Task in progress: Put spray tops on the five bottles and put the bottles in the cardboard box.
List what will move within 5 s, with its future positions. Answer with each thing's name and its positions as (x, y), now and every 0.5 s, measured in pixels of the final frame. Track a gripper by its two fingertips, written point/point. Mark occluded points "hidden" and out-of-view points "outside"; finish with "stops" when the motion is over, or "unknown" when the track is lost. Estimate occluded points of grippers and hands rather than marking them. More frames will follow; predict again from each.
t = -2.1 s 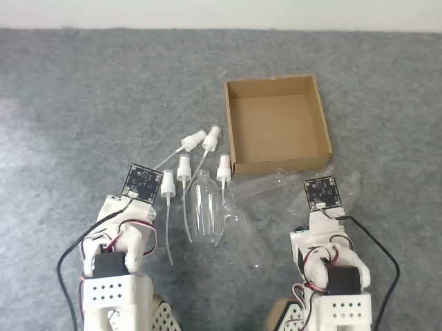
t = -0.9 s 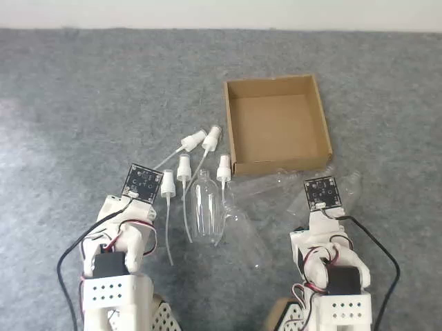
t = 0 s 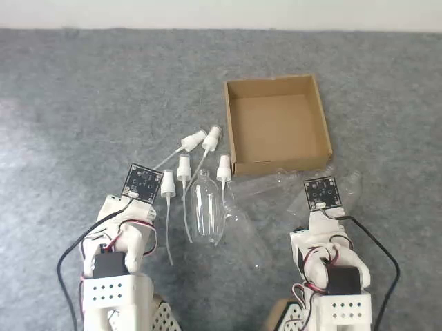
clear plastic bottle: (346, 201) (346, 201) (346, 201) hidden hidden (346, 201) hidden (388, 231) (395, 233) (390, 231) (387, 230)
left gripper: (133, 224)/(138, 226) (133, 224)/(138, 226) (133, 224)/(138, 226) (133, 224)/(138, 226) (133, 224)/(138, 226) (133, 224)/(138, 226) (133, 224)/(138, 226) (133, 225)/(139, 227) (133, 224)/(139, 226) (123, 185)/(136, 189) (143, 180)/(165, 184)
right gripper: (301, 228)/(307, 228) (304, 216)/(311, 216) (312, 181)/(321, 183) (323, 190)/(338, 195) (325, 199)/(349, 206) (331, 208)/(357, 217) (352, 223)/(381, 230) (362, 229)/(396, 230) (373, 231)/(408, 230) (372, 220)/(406, 211) (371, 221)/(403, 204)

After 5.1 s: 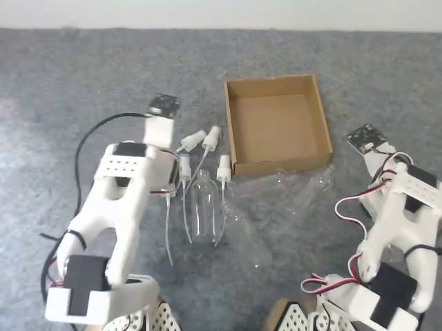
clear plastic bottle: (387, 230) (388, 231) (391, 232) (395, 233) (394, 233) (395, 233) (392, 233) (392, 228) (395, 224) (398, 225) (397, 227)
white spray top with tube: (168, 203) (167, 204) (168, 206) (168, 208) (168, 208) (167, 209) (164, 212) stops
left gripper: (149, 181)/(172, 185) (151, 186)/(172, 188) (159, 189)/(176, 190) (164, 190)/(178, 191) (165, 190)/(179, 192) (168, 191)/(181, 192) (166, 193)/(179, 195) stops
right gripper: (371, 222)/(402, 203) (372, 223)/(404, 206) (375, 225)/(408, 212) (377, 229)/(411, 219) (372, 234)/(409, 227) (375, 230)/(410, 224) (374, 226)/(409, 221) (372, 219)/(408, 215) (373, 211)/(412, 208) (377, 212)/(414, 208) (376, 223)/(412, 215)

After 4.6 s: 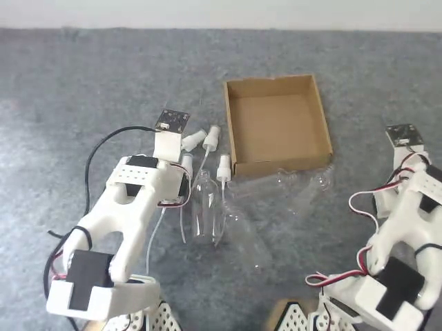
clear plastic bottle: (398, 225) (397, 228) hidden (240, 164) (230, 176) (213, 195) (213, 195) (222, 185) (231, 180) stops
white spray top with tube: (163, 213) (163, 213) (150, 185) (124, 142) (119, 118) (133, 112) (156, 122) (189, 140) (209, 149) (216, 151) (216, 148)
left gripper: (166, 194)/(178, 195) (166, 194)/(178, 195) (149, 163)/(163, 163) (112, 114)/(131, 110) (97, 91)/(117, 82) (104, 92)/(124, 81) (134, 102)/(153, 92) (172, 124)/(191, 118) (193, 135)/(212, 133) (199, 135)/(218, 134) (198, 132)/(217, 133)
right gripper: (378, 212)/(414, 208) (376, 226)/(412, 217) (367, 180)/(404, 171) (276, 162)/(309, 145) (209, 177)/(239, 152) (193, 200)/(222, 172) (193, 199)/(223, 172) (199, 188)/(231, 162) (207, 183)/(238, 156) (210, 186)/(235, 155) (208, 187)/(228, 151)

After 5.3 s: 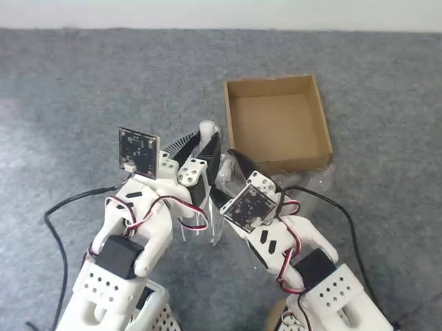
clear plastic bottle: (235, 179) (241, 175) (248, 165) (256, 133) (229, 103) (224, 121) (233, 130) (241, 89) (245, 79) (245, 83) (251, 87)
white spray top with tube: (216, 148) (220, 144) (228, 134) (246, 101) (218, 72) (215, 89) (231, 100) (241, 64) (245, 57) (244, 65) (250, 70)
left gripper: (199, 131)/(218, 132) (195, 133)/(223, 140) (185, 134)/(223, 145) (169, 136)/(213, 145) (198, 153)/(237, 169) (196, 148)/(234, 167) (189, 140)/(226, 158) (168, 131)/(179, 135) (164, 129)/(169, 130) (164, 129)/(169, 130) (169, 131)/(174, 133)
right gripper: (209, 186)/(230, 150) (213, 180)/(237, 142) (220, 166)/(247, 132) (232, 122)/(265, 106) (207, 96)/(242, 82) (200, 110)/(237, 96) (209, 111)/(249, 102) (223, 76)/(259, 68) (228, 68)/(263, 62) (229, 74)/(262, 68) (235, 77)/(267, 71)

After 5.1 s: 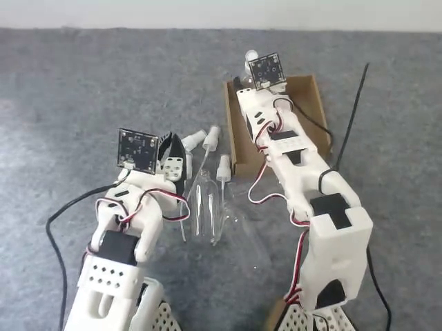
right gripper: (236, 77)/(268, 71) (237, 77)/(270, 71) (238, 77)/(272, 71) (238, 78)/(274, 70) (239, 78)/(278, 71) (239, 78)/(279, 71) (236, 73)/(276, 65) (240, 49)/(284, 42) (257, 73)/(298, 70) (280, 136)/(314, 137) (303, 198)/(329, 205)

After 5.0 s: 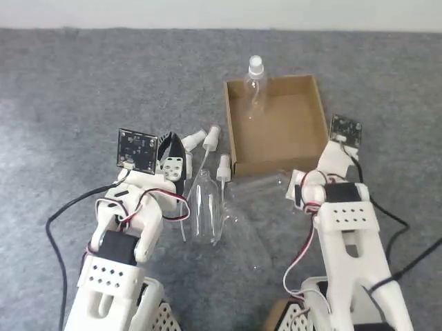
clear plastic bottle: hidden hidden (333, 200) (336, 200) hidden (336, 201) (335, 201) (334, 201) (334, 201) hidden (387, 203)
left gripper: (171, 132)/(175, 133) (171, 132)/(175, 133) (171, 132)/(175, 133) (171, 132)/(175, 133) (171, 132)/(175, 133) (158, 131)/(164, 131) (140, 139)/(147, 139) (137, 152)/(146, 152) (138, 160)/(148, 160) (150, 157)/(162, 158) (168, 152)/(182, 155)
right gripper: (303, 198)/(329, 205) (314, 197)/(342, 205) (326, 196)/(354, 206) (320, 200)/(352, 203) (316, 228)/(350, 222) (348, 241)/(382, 235) (352, 217)/(383, 206) (333, 212)/(362, 190) (336, 226)/(365, 200) (358, 229)/(390, 209) (369, 230)/(402, 214)

